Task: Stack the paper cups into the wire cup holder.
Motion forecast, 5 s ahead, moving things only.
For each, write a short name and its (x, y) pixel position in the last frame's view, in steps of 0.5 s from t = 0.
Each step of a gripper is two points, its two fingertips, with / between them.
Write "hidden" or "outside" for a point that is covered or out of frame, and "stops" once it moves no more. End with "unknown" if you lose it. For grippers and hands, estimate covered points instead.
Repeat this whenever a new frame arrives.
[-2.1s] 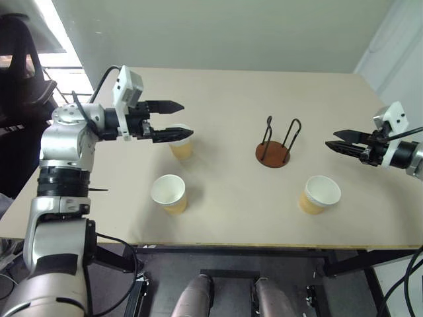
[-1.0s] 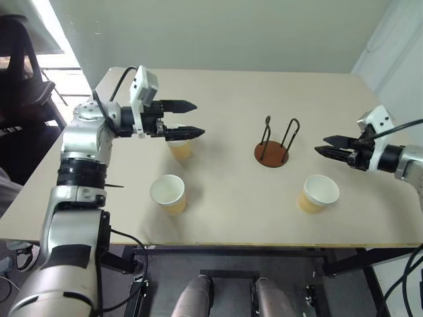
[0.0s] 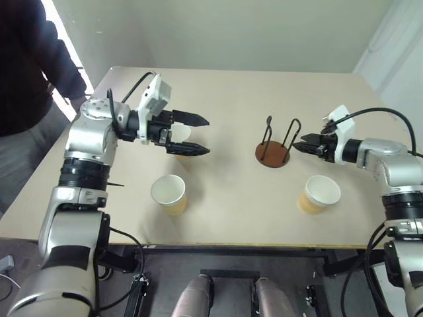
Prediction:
wire cup holder with wooden base: (276, 146) (275, 147) (273, 151) (264, 161) (256, 165) (255, 168) stops
left gripper: (210, 151)/(210, 124) (209, 150)/(207, 123) (206, 149)/(205, 123) (205, 148)/(203, 122) (206, 148)/(204, 122) (206, 148)/(204, 122) (206, 148)/(204, 122) (207, 137)/(204, 110) (194, 137)/(191, 109) (179, 146)/(178, 117) (179, 157)/(182, 127)
right gripper: (292, 145)/(300, 137) (287, 145)/(291, 140) (280, 147)/(282, 145) (272, 156)/(274, 153) (263, 160)/(266, 157) (262, 164)/(265, 160) (259, 179)/(267, 160) (266, 158)/(279, 145) (278, 152)/(292, 138) (290, 149)/(303, 132) (290, 150)/(302, 124)

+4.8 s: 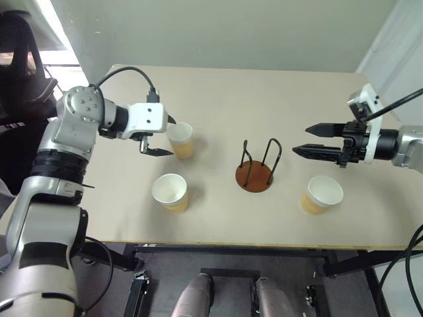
wire cup holder with wooden base: (255, 169) (255, 169) (255, 169) (255, 169) (257, 168) (259, 168) stops
yellow paper cup: (180, 141) (180, 141) (180, 141) (180, 141) (182, 142) (208, 98) (264, 88) (274, 108) (275, 125) (267, 131) (264, 147)
yellow paper cup: (321, 195) (321, 195) (321, 195) (321, 195) (323, 195) (325, 195) (328, 196) stops
yellow paper cup: (170, 194) (170, 194) (170, 194) (170, 194) (172, 193) (174, 192) (173, 194) (178, 193) stops
left gripper: (174, 153)/(176, 124) (183, 160)/(186, 130) (178, 155)/(183, 128) (177, 155)/(182, 131) (181, 157)/(183, 151) (206, 116)/(208, 110) (258, 107)/(260, 101) (266, 126)/(269, 120) (266, 141)/(268, 135) (257, 144)/(260, 138) (251, 148)/(264, 135)
right gripper: (292, 149)/(305, 130) (289, 150)/(299, 119) (292, 149)/(301, 118) (296, 149)/(305, 116) (302, 150)/(310, 115) (315, 145)/(323, 111) (332, 147)/(338, 113) (335, 147)/(340, 114) stops

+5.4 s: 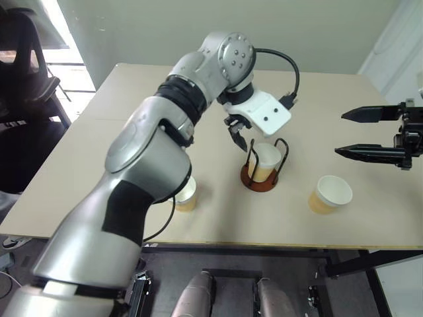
yellow paper cup: (264, 162) (264, 163) (264, 164) (262, 164) (261, 163) (261, 163) (259, 164) (258, 164) stops
yellow paper cup: (330, 195) (331, 196) (332, 197) (330, 196) (329, 193) (331, 177) (311, 119) (280, 120) (269, 127) (266, 134) (266, 138)
yellow paper cup: (180, 192) (180, 193) (179, 195) (179, 195) (178, 194) (177, 195) (174, 196) (172, 196) (171, 195) stops
left gripper: (247, 152)/(270, 131) (238, 145)/(259, 118) (228, 134)/(241, 103) (224, 137)/(235, 104) (217, 147)/(229, 116) (202, 146)/(212, 115) (195, 143)/(204, 113) (195, 145)/(203, 115) (195, 141)/(202, 109) (194, 134)/(200, 101) (193, 131)/(199, 98)
right gripper: (334, 151)/(341, 117) (334, 176)/(339, 143) (333, 208)/(337, 176) (334, 222)/(333, 188) (334, 213)/(335, 191) (335, 191)/(339, 181) (313, 138)/(324, 126) (284, 138)/(294, 125) (274, 144)/(282, 132) (272, 150)/(278, 138) (272, 154)/(277, 142)

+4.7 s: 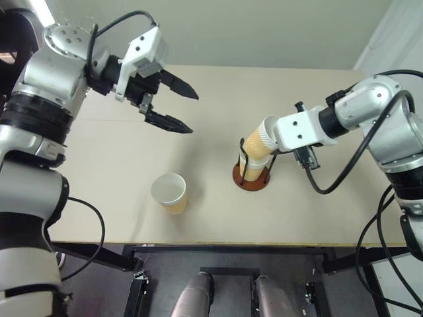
yellow paper cup: (264, 138) (265, 142) (257, 156) stops
yellow paper cup: (170, 193) (170, 193) (170, 193) (170, 193) (170, 193) (171, 192) (172, 192) (172, 192) (172, 192) (178, 188) (184, 155)
left gripper: (193, 131)/(199, 98) (194, 131)/(199, 98) (192, 132)/(198, 99) (186, 140)/(194, 107) (179, 156)/(192, 126) (179, 166)/(194, 138) (178, 175)/(196, 149) (177, 184)/(195, 158) (173, 197)/(192, 172) (190, 182)/(192, 176) (197, 147)/(198, 141)
right gripper: (270, 154)/(276, 142) (273, 156)/(274, 143) (271, 160)/(264, 141) (270, 141)/(272, 106) (283, 127)/(287, 90) (295, 131)/(299, 96) (307, 135)/(311, 102) (307, 122)/(306, 83) (309, 122)/(307, 83) (321, 138)/(316, 98) (338, 140)/(332, 100)

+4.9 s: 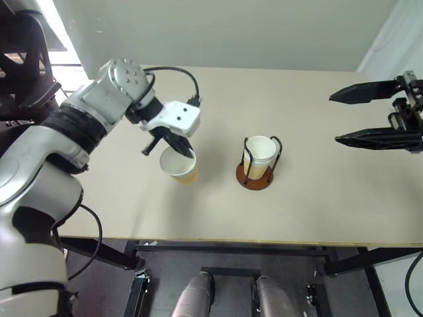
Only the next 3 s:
yellow paper cup: (180, 165) (202, 116) (232, 111) (246, 119) (259, 127) (256, 134) (259, 140)
left gripper: (193, 158)/(194, 152) (214, 105)/(213, 97) (244, 100)/(245, 92) (257, 108)/(258, 100) (271, 117)/(272, 108) (267, 124)/(269, 116) (264, 133)/(268, 121)
right gripper: (335, 139)/(329, 99) (352, 145)/(344, 105) (359, 135)/(352, 94) (362, 136)/(355, 95) (365, 137)/(359, 96) (360, 137)/(354, 96) (364, 136)/(357, 95)

